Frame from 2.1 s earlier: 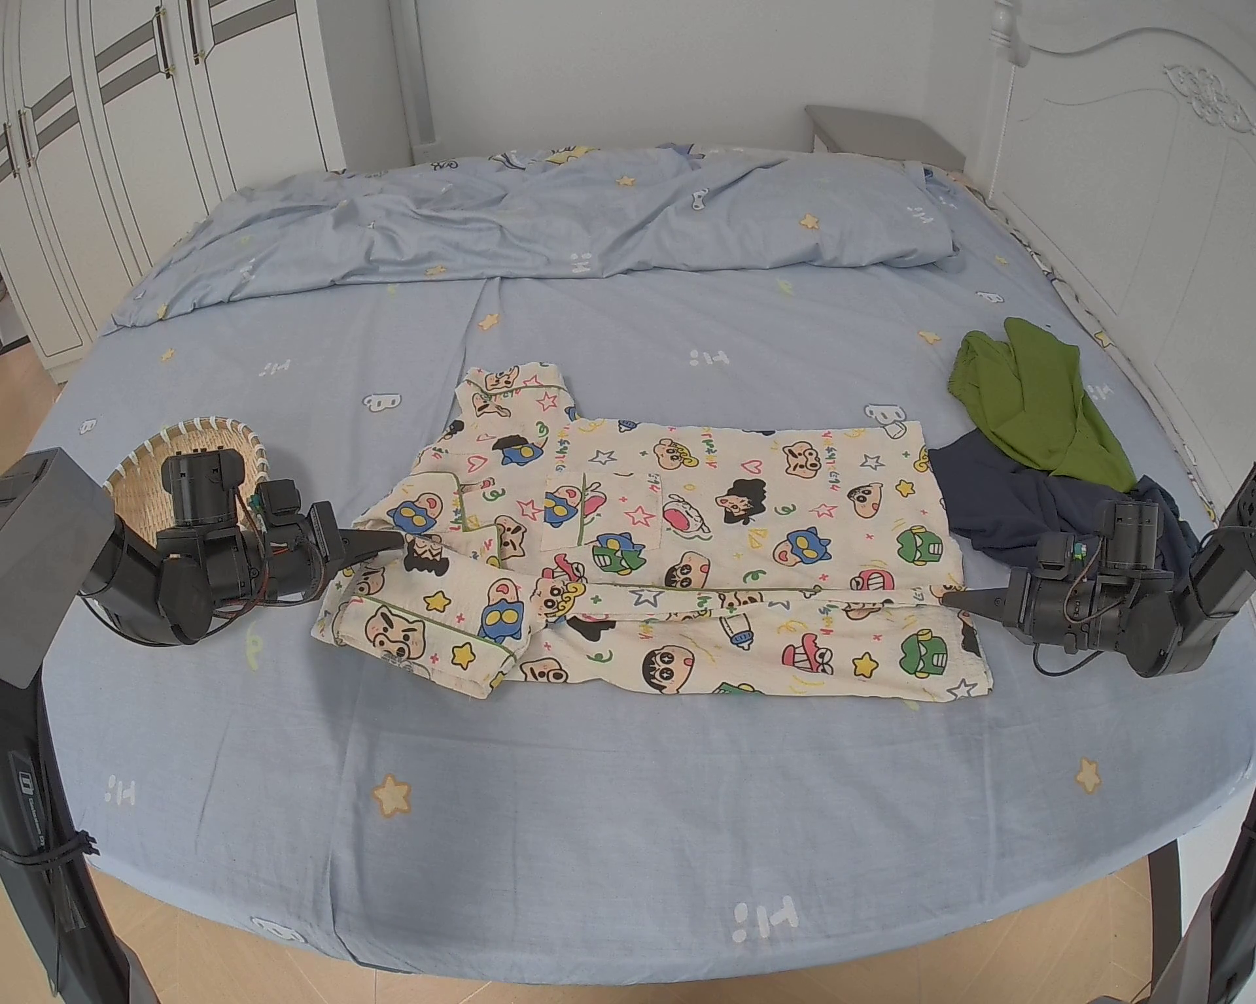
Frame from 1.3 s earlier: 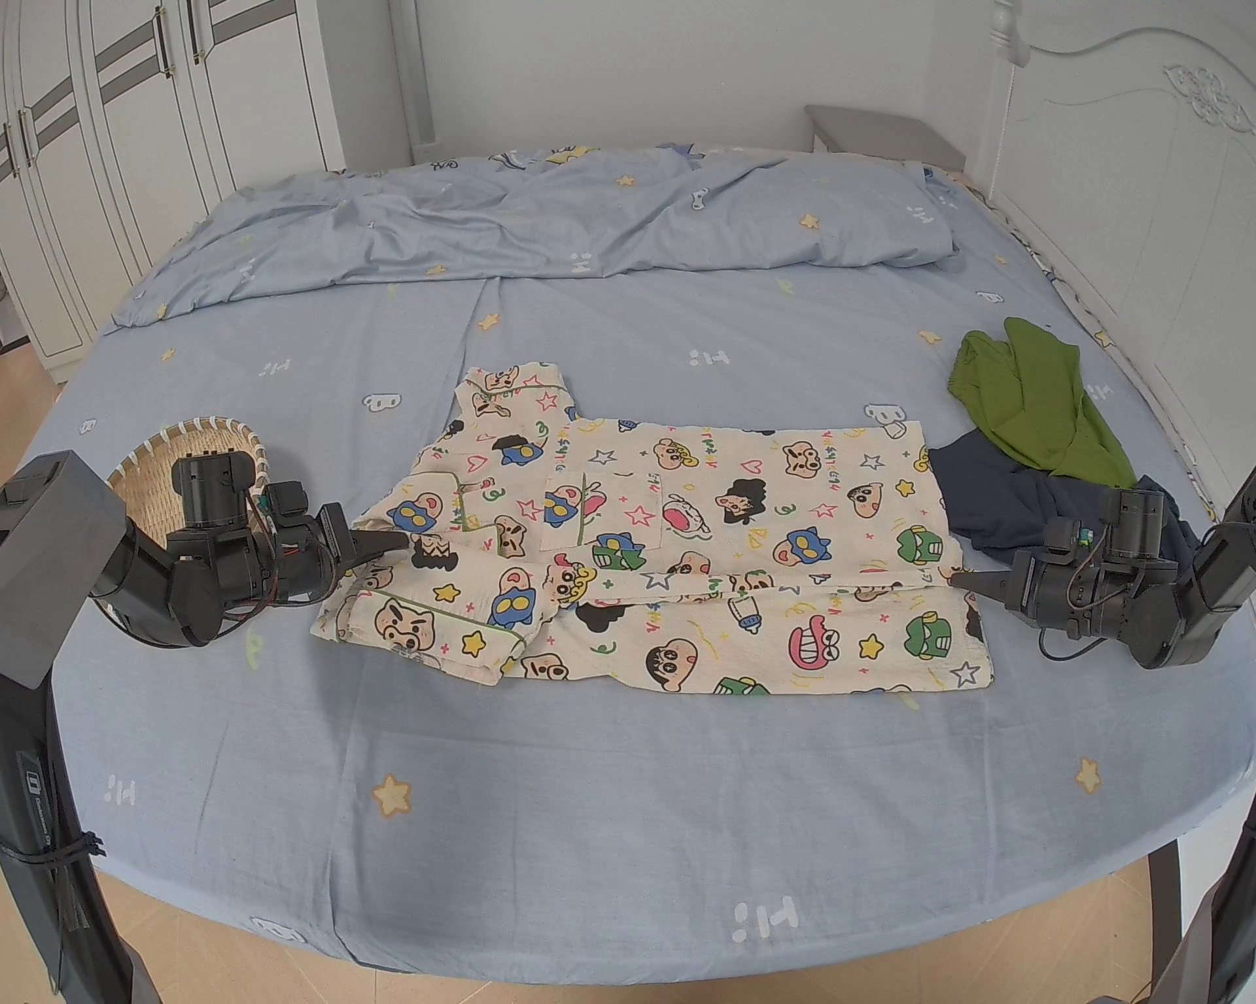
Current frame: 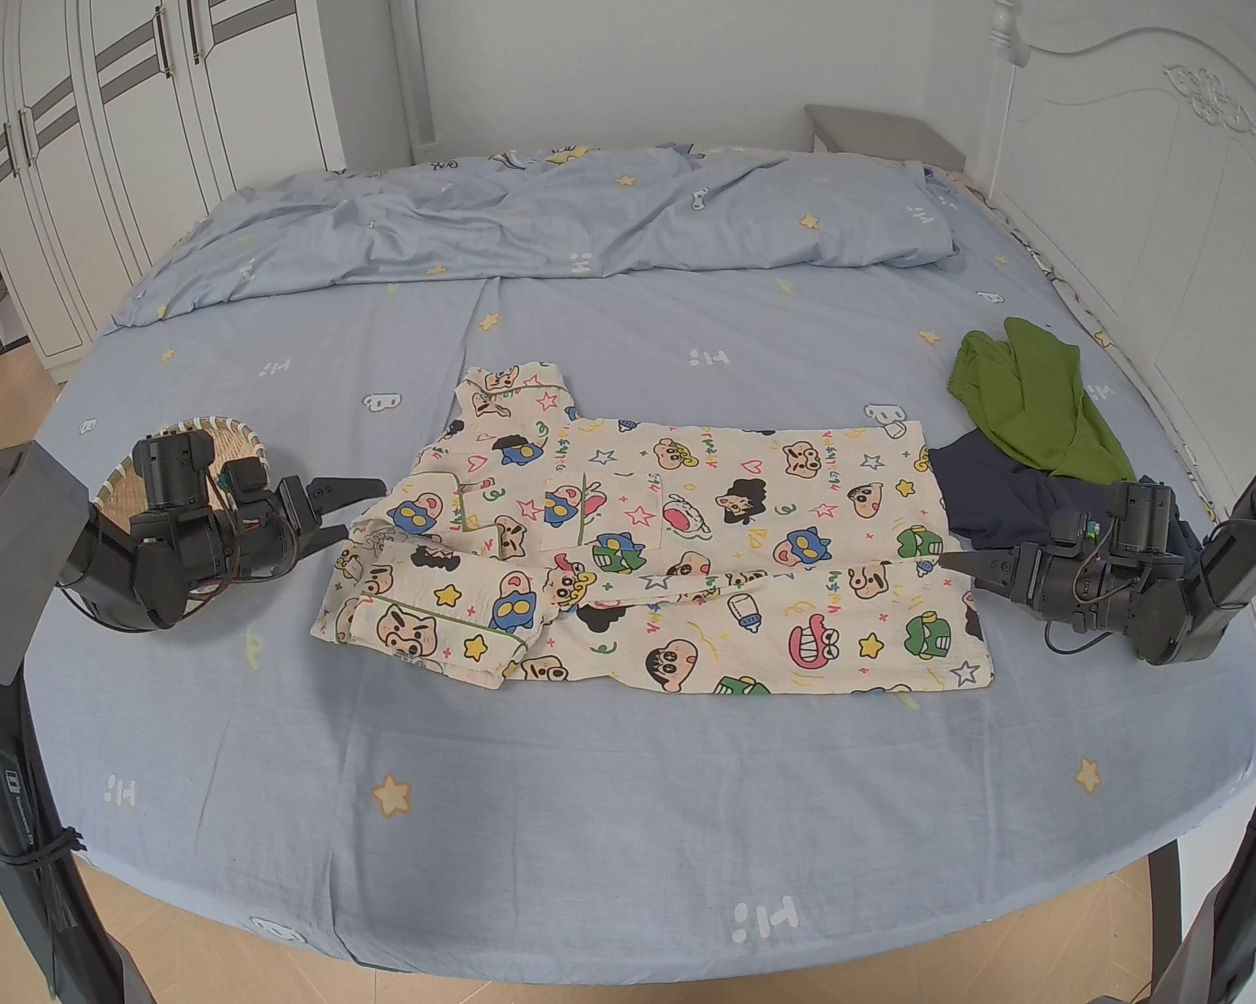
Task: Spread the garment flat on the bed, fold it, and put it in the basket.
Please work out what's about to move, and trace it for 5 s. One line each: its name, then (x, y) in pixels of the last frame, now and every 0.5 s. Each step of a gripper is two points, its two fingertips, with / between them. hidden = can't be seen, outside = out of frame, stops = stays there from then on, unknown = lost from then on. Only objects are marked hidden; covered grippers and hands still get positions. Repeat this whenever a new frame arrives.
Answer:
cream cartoon-print pajama shirt: (657, 549) (657, 549) (657, 549) (657, 549) (657, 549) (657, 549) (657, 549) (657, 569) (657, 609) (657, 649) (657, 653)
robot's left gripper: (340, 525)/(375, 484) (407, 496)/(460, 455) (586, 577)/(666, 552) (614, 618)/(695, 598) (607, 572)/(685, 543) (608, 586)/(687, 558) (572, 534)/(655, 486) (523, 467)/(609, 411) (503, 450)/(584, 392) (458, 466)/(519, 402) (398, 497)/(448, 456)
robot's right gripper: (938, 563)/(972, 583) (948, 547)/(981, 567) (957, 533)/(990, 554) (956, 534)/(989, 555) (956, 534)/(988, 555) (955, 535)/(988, 555) (956, 534)/(989, 555) (956, 533)/(989, 554) (956, 534)/(989, 555) (952, 497)/(986, 514) (924, 485)/(960, 498)

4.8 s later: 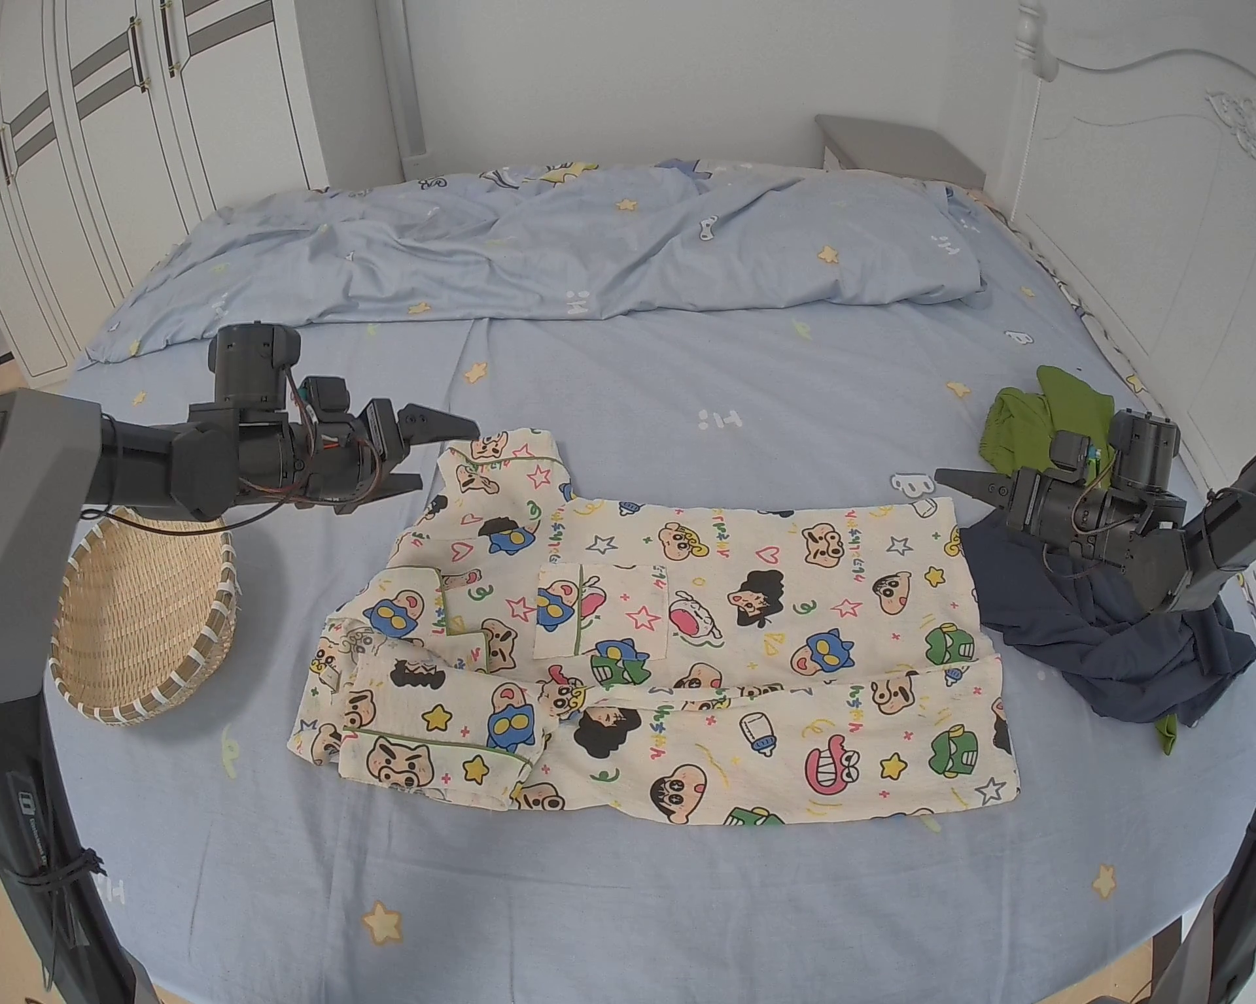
cream cartoon-print pajama shirt: (657, 653) (657, 653) (657, 653) (657, 653) (657, 653) (657, 653) (657, 653) (657, 653) (657, 656) (656, 674) (656, 691)
robot's left gripper: (415, 474)/(468, 427) (401, 515)/(449, 476) (417, 527)/(448, 504) (429, 516)/(432, 514) (425, 515)/(428, 513) (426, 516)/(429, 514) (425, 514)/(428, 512) (424, 513)/(427, 511) (411, 510)/(414, 508) (394, 555)/(397, 553) (384, 595)/(386, 593)
robot's right gripper: (933, 480)/(969, 494) (921, 490)/(957, 503) (922, 489)/(958, 502) (914, 487)/(953, 501) (913, 487)/(957, 501) (893, 489)/(942, 501) (909, 497)/(920, 500) (918, 497)/(920, 498) (931, 505)/(933, 507) (974, 548)/(976, 550) (977, 594)/(979, 595)

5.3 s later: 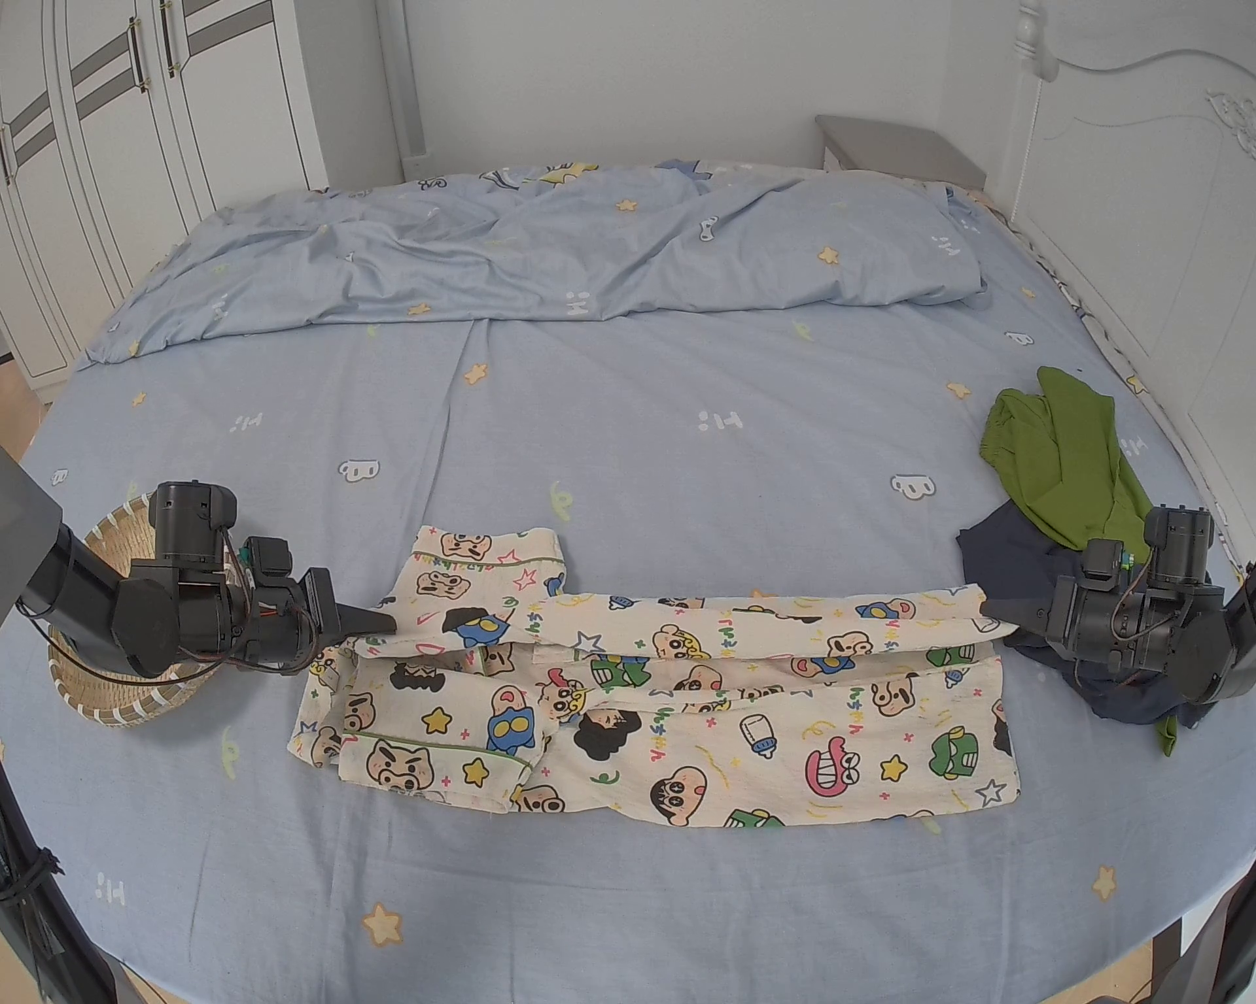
robot's left gripper: (384, 619)/(386, 617) (380, 644)/(382, 642) (369, 652)/(386, 640) (319, 588)/(358, 544) (362, 467)/(394, 410) (402, 516)/(435, 464) (555, 525)/(608, 494) (596, 581)/(668, 585) (586, 627)/(663, 646) (580, 653)/(663, 682) (588, 691)/(674, 728)
robot's right gripper: (977, 610)/(979, 612) (981, 637)/(983, 638) (971, 646)/(983, 652) (976, 608)/(1004, 626) (995, 573)/(1021, 592) (1001, 564)/(1027, 583) (1000, 568)/(1026, 585) (998, 571)/(1025, 587) (997, 574)/(1024, 590) (996, 576)/(1023, 593) (978, 604)/(1006, 624)

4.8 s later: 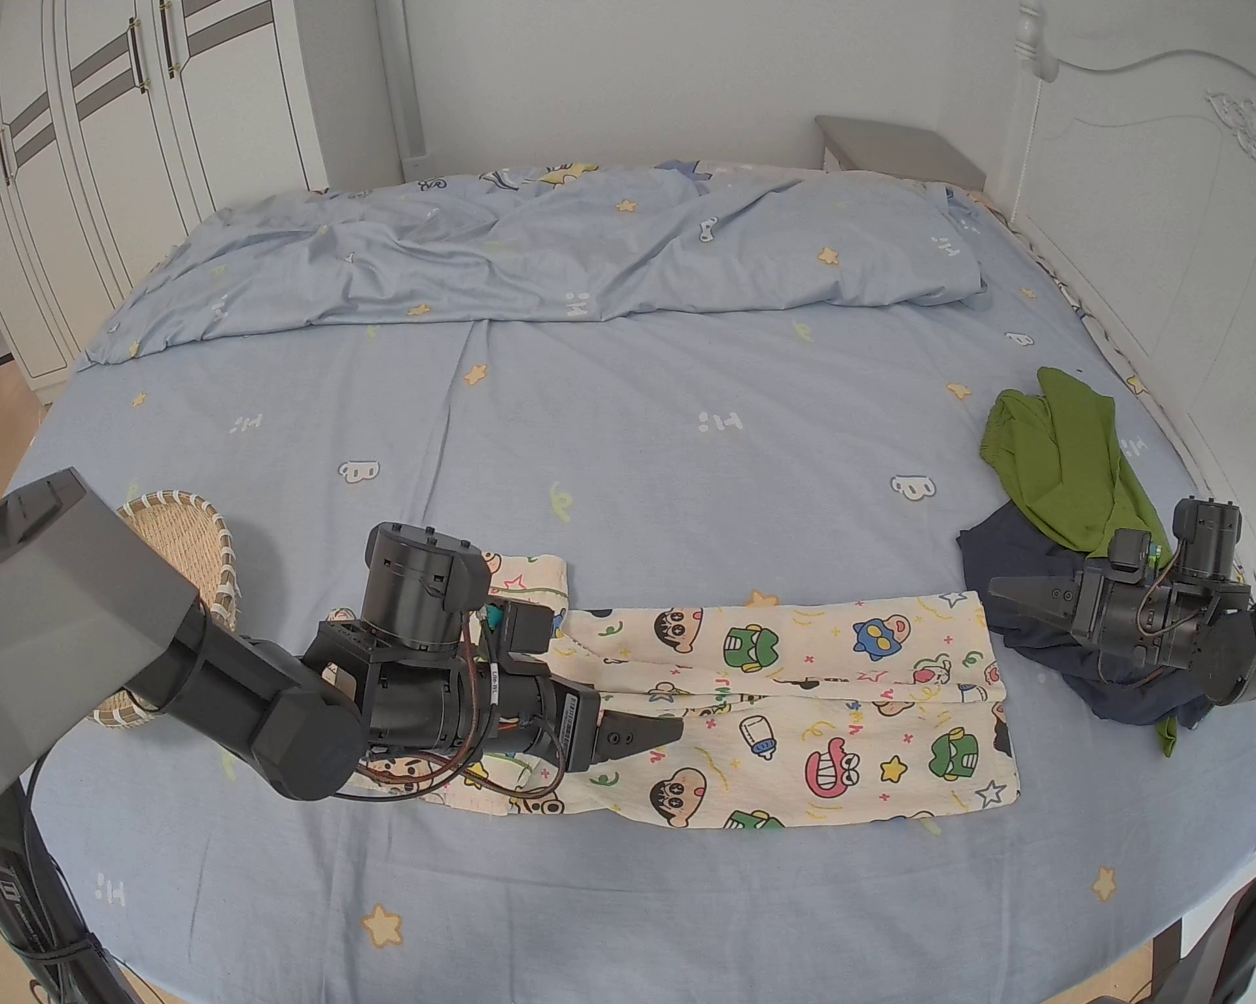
cream cartoon-print pajama shirt: (656, 702) (656, 702) (656, 702) (657, 702) (658, 702) (657, 703) (649, 705) (642, 707) (631, 708) (615, 708) (603, 708)
robot's left gripper: (588, 685)/(673, 721) (571, 645)/(663, 668) (465, 614)/(549, 610) (430, 630)/(505, 618) (412, 598)/(477, 566) (410, 586)/(472, 547) (405, 581)/(466, 539) (397, 571)/(457, 527) (336, 523)/(381, 469) (319, 510)/(357, 451) (316, 507)/(354, 448)
robot's right gripper: (987, 589)/(1015, 608) (968, 651)/(998, 679) (953, 673)/(980, 692) (935, 668)/(953, 693) (955, 677)/(957, 679) (961, 662)/(962, 664) (942, 657)/(944, 659) (858, 660)/(863, 662) (647, 612)/(655, 613) (518, 613)/(527, 614) (440, 583)/(536, 596)

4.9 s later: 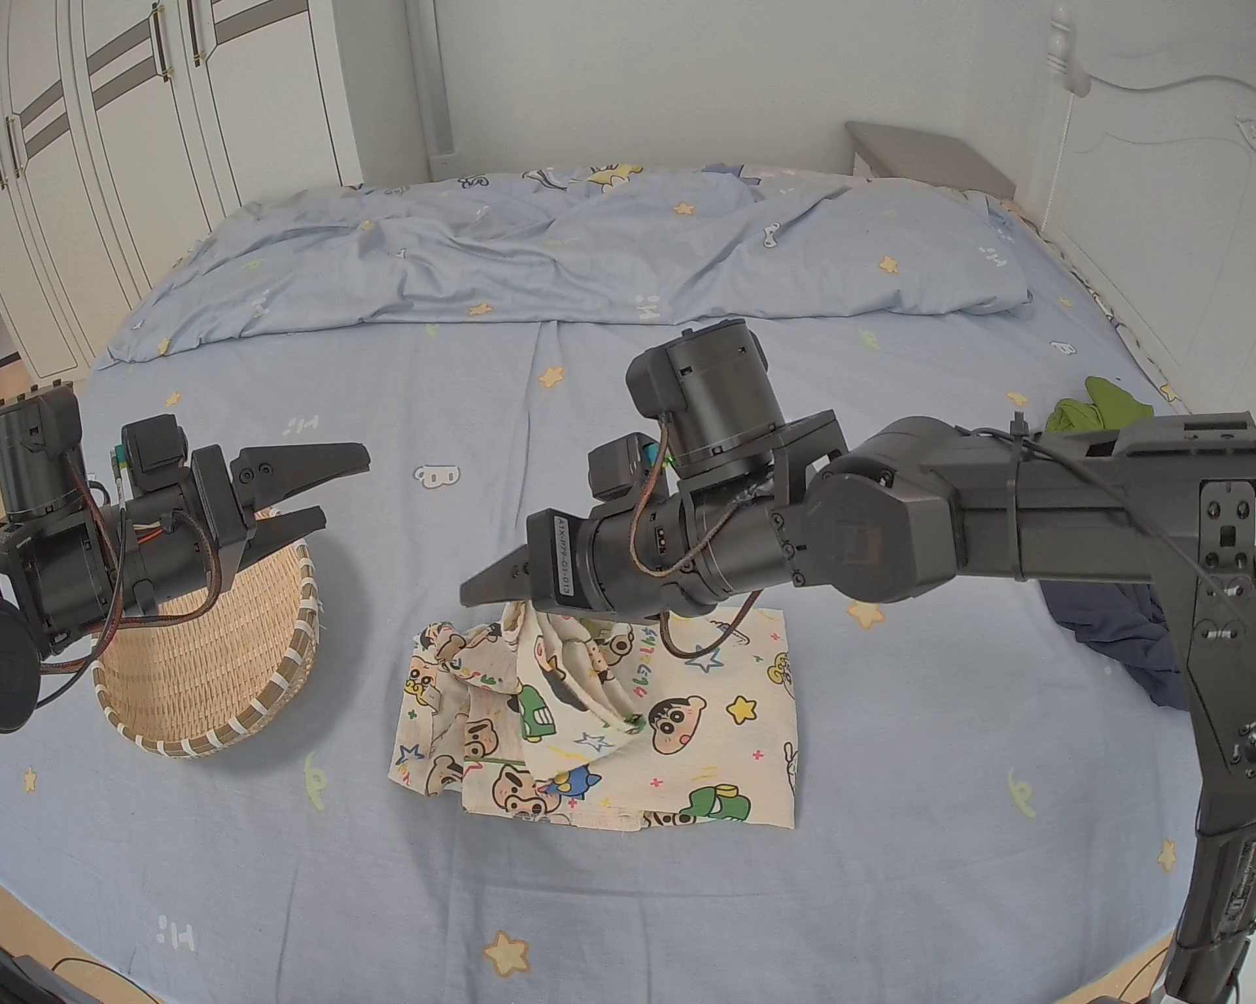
robot's left gripper: (316, 507)/(355, 448) (308, 502)/(346, 442) (294, 494)/(327, 431) (295, 504)/(324, 444) (293, 503)/(328, 467) (354, 544)/(391, 522) (559, 634)/(647, 619) (679, 652)/(792, 654) (718, 718)/(828, 747) (725, 746)/(821, 786) (615, 698)/(710, 727)
robot's right gripper: (460, 596)/(525, 603) (415, 621)/(521, 638) (484, 852)/(596, 842) (552, 832)/(665, 833) (651, 759)/(773, 769) (860, 717)/(960, 732) (1099, 550)/(1149, 613) (1122, 330)/(1153, 377) (1083, 375)/(1106, 402) (1083, 442)/(1098, 459) (1084, 443)/(1099, 459)

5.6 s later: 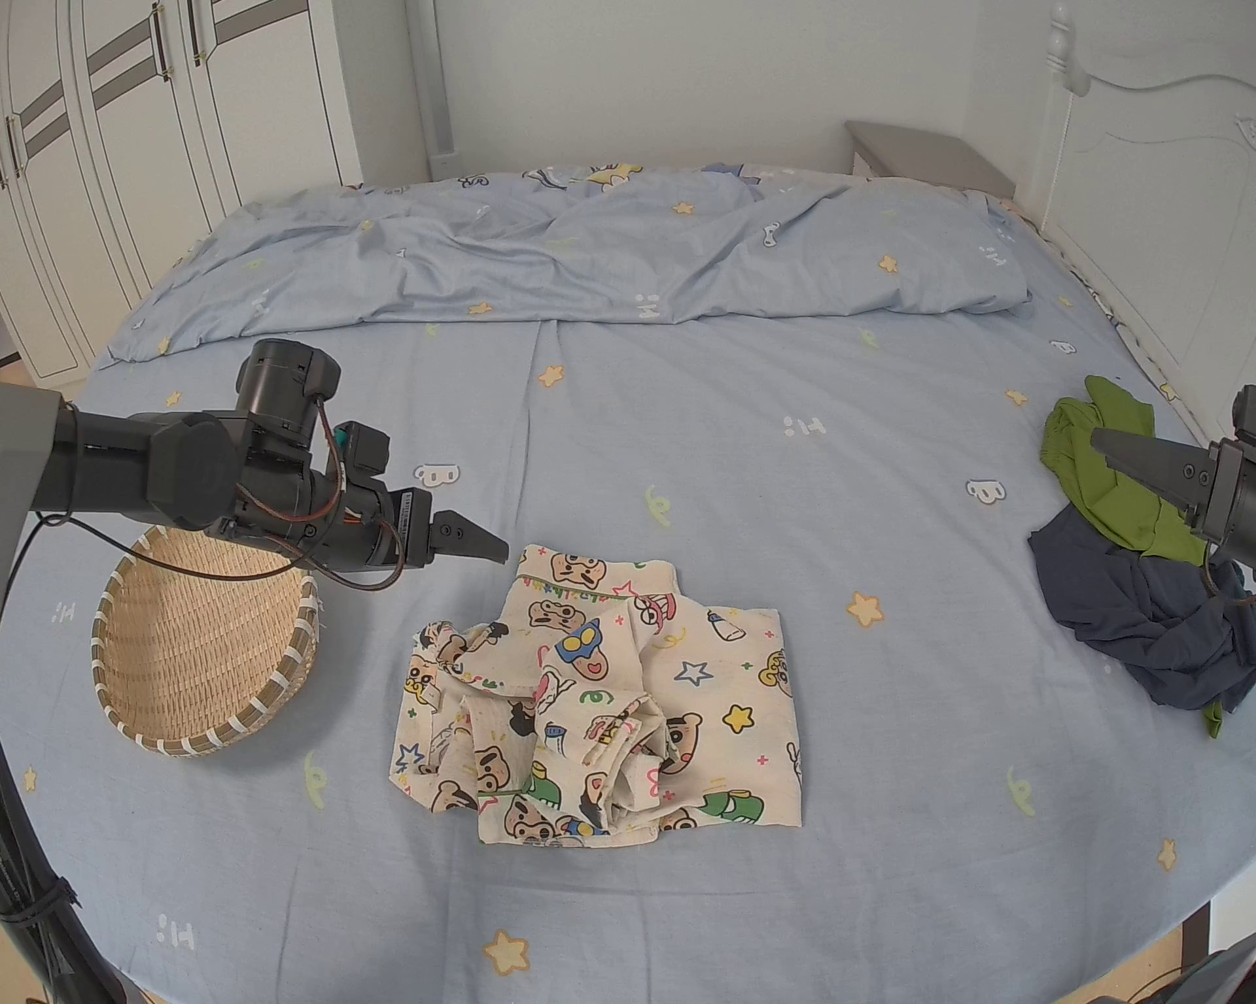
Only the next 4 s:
robot's left gripper: (423, 552)/(500, 547) (570, 639)/(674, 661) (681, 760)/(793, 807) (630, 759)/(738, 802) (535, 673)/(646, 689) (376, 661)/(481, 661) (448, 606)/(551, 583) (613, 742)/(726, 751) (542, 770)/(654, 780)

